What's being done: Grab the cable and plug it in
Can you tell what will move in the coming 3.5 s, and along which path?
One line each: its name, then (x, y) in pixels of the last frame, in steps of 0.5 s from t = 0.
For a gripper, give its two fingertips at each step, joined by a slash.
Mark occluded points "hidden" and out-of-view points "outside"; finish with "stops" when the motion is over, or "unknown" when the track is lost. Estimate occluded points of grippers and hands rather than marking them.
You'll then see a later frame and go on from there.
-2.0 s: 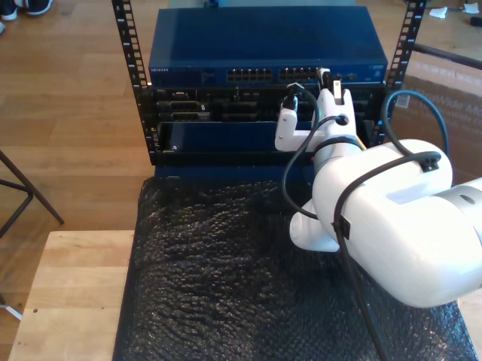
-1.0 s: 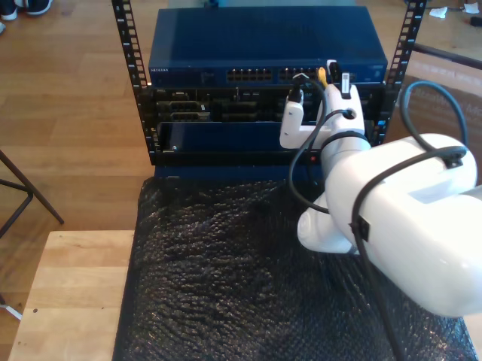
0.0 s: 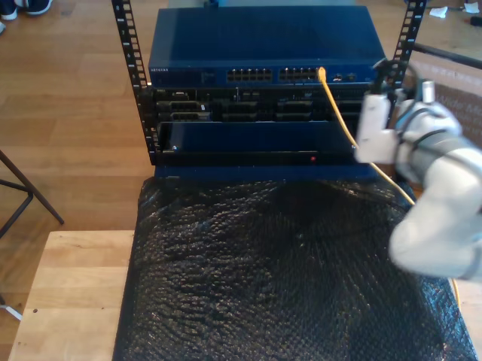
robot's right gripper: (405, 143)/(415, 101) outside outside outside outside outside outside outside

